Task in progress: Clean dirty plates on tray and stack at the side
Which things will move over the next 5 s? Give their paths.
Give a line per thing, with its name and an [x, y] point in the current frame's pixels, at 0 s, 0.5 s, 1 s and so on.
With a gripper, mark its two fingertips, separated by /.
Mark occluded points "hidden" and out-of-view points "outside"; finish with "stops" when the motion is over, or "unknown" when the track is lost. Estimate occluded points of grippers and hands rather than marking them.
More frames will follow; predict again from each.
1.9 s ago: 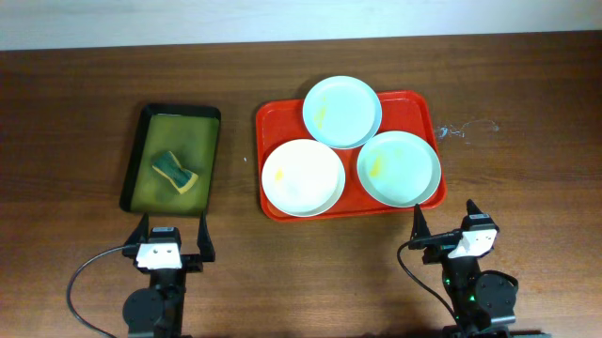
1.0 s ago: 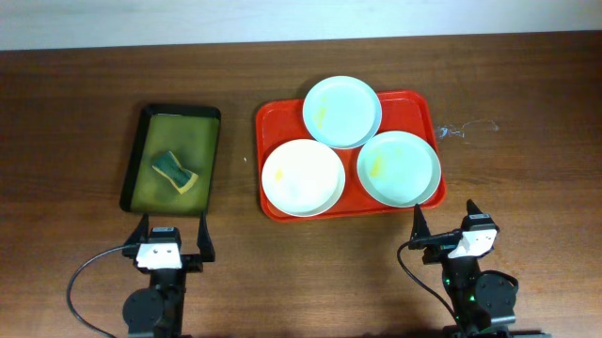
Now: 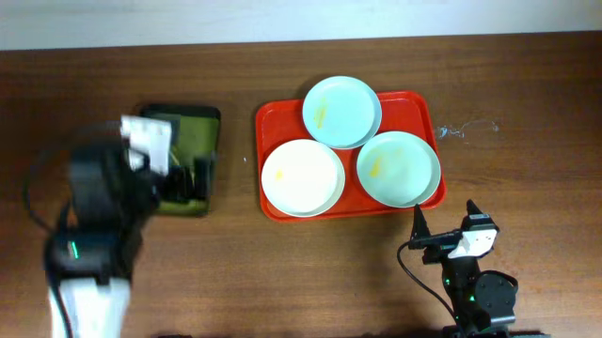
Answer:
green and yellow sponge: [175, 172] [175, 172] [175, 172] [175, 173] [174, 179] [175, 176] [172, 176] [163, 176] [160, 177] [166, 147] [284, 171]
robot's left gripper: [158, 149]/[211, 158] [120, 174]/[148, 134] [156, 181]/[174, 156] [157, 184]/[175, 159] [156, 195]/[183, 162] [182, 180]/[191, 170] [173, 191]/[197, 165] [160, 195]/[186, 163] [166, 180]/[166, 180] [172, 166]/[172, 166] [307, 167]/[307, 167]

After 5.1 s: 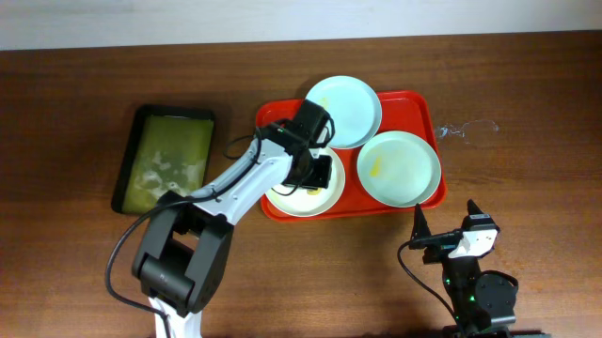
green and yellow sponge: [313, 178] [306, 186] [306, 186] [306, 186] [306, 186] [306, 186] [306, 186] [306, 186] [300, 182] [304, 177] [284, 174]
robot's left gripper: [317, 179]/[317, 179] [246, 145]/[292, 140] [219, 146]/[266, 137] [218, 146]/[265, 138] [218, 147]/[265, 138] [218, 147]/[265, 138] [267, 163]/[293, 160] [295, 177]/[314, 175] [301, 182]/[301, 182] [292, 159]/[292, 159] [265, 169]/[265, 169]
robot's right gripper: [418, 204]/[467, 201] [419, 204]/[467, 200] [431, 203]/[499, 168] [346, 169]/[371, 173] [345, 149]/[369, 149] [333, 176]/[352, 173] [341, 175]/[341, 175] stops

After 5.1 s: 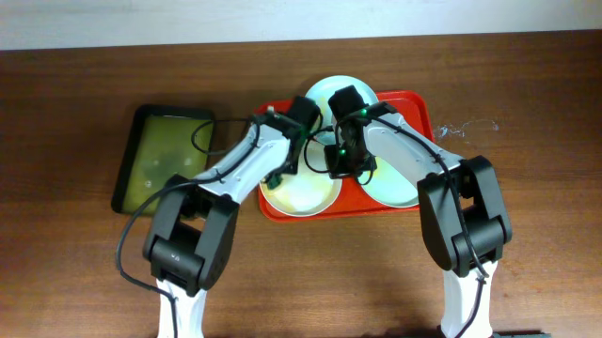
green and yellow sponge: [278, 174] [275, 179] [211, 173] [161, 171] [183, 167] [237, 171] [290, 180] [283, 160] [229, 155] [198, 160] [172, 167]
white plate: [300, 177] [299, 179] [306, 154] [314, 136] [307, 160] [298, 179] [297, 179] [296, 178] [297, 178] [355, 159] [428, 134]
robot's left gripper: [264, 164]/[264, 164] [265, 178]/[265, 178] [197, 147]/[197, 147] [148, 162]/[148, 162] [155, 160]/[155, 160] [243, 141]/[243, 141] [256, 179]/[256, 179] [300, 149]/[300, 149] [228, 150]/[228, 150] [143, 160]/[143, 160] [144, 161]/[144, 161]
robot's right gripper: [339, 175]/[340, 175] [339, 175]/[339, 175] [349, 133]/[349, 133] [319, 97]/[319, 97] [363, 138]/[363, 138] [335, 169]/[335, 169] [331, 169]/[331, 169] [331, 169]/[331, 169] [331, 170]/[331, 170] [346, 80]/[346, 80] [361, 98]/[361, 98]

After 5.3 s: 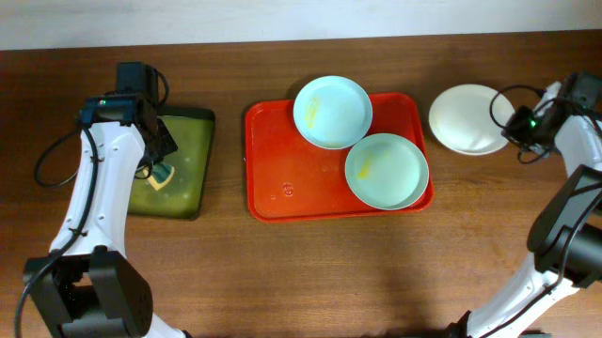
green and yellow sponge: [157, 172] [158, 170] [158, 169] [220, 159] [293, 166] [293, 175] [298, 156] hidden [146, 170] stops
light blue plate: [333, 112] [333, 112] [321, 119] [299, 155] [299, 159] [297, 160] [296, 161] [300, 158] [305, 90] [401, 84] [445, 90]
robot's left gripper: [144, 160]/[144, 160] [145, 158]/[145, 158] [146, 157]/[146, 157] [241, 140]/[241, 140] [271, 151]/[271, 151] [278, 170]/[278, 170] [293, 144]/[293, 144] [195, 124]/[195, 124] [128, 159]/[128, 159] stops
robot's right gripper: [508, 131]/[508, 131] [432, 45]/[465, 59] [364, 110]/[369, 110] [334, 148]/[335, 148] [334, 150]/[335, 150] [332, 150]/[333, 150] [331, 150]/[331, 150] [336, 145]/[336, 145] [309, 64]/[309, 64] [379, 65]/[379, 65] [498, 111]/[515, 123]

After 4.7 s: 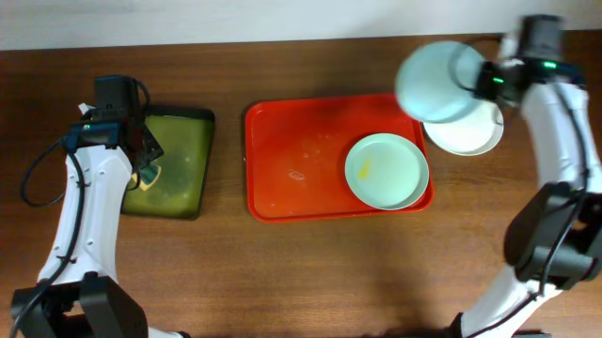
green and yellow sponge: [147, 172] [147, 172] [147, 172] [147, 172] [147, 172] [168, 171] [220, 168] [273, 165] [297, 165] [302, 166] [269, 164]
light blue plate: [440, 82] [449, 96] [458, 110] [463, 118] stops
light green plate: [387, 171] [387, 171] [387, 171] [387, 171] [369, 171] [338, 170] [331, 169] [323, 167] [319, 167] [318, 168] [320, 153]
robot's left gripper: [129, 160]/[129, 160] [130, 161]/[130, 161] [130, 161]/[130, 161] [130, 161]/[130, 161] [130, 161]/[130, 161] [147, 154]/[147, 154] [292, 137]/[292, 137] [294, 158]/[294, 158] [312, 149]/[312, 149] [269, 128]/[269, 128] [286, 156]/[286, 156]
robot's right gripper: [484, 87]/[484, 87] [466, 112]/[481, 123] [413, 189]/[434, 192] [421, 192]/[436, 195] [412, 186]/[422, 188] [375, 164]/[389, 164] [369, 169]/[374, 170] [362, 169]/[364, 169] [357, 170]/[359, 170] stops

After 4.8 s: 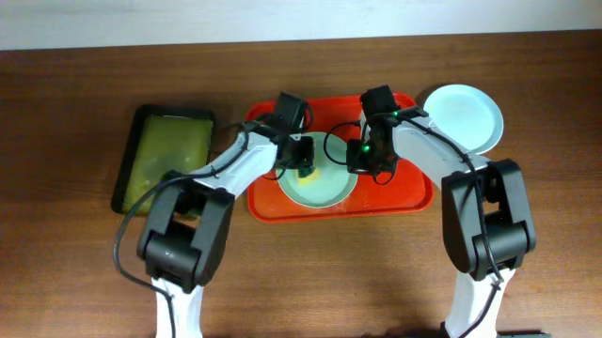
green and yellow sponge: [306, 167] [214, 159] [157, 161] [160, 170] stops
light green plate: [318, 169] [322, 128] [329, 98] [332, 120] [333, 142] [429, 100] [461, 102] [463, 110] [463, 115] stops
robot's left gripper: [302, 154]/[302, 154] [238, 119]/[238, 119] [145, 153]/[145, 153] [104, 139]/[145, 110] [105, 144]/[146, 115] stops
robot's right gripper: [356, 170]/[356, 170] [360, 166]/[361, 166] [340, 87]/[340, 87] [338, 85]/[338, 85] [352, 102]/[352, 102] [490, 89]/[490, 89] [504, 112]/[504, 112] [500, 108]/[538, 128] [422, 125]/[469, 126] [363, 163]/[408, 140] [363, 160]/[408, 136]

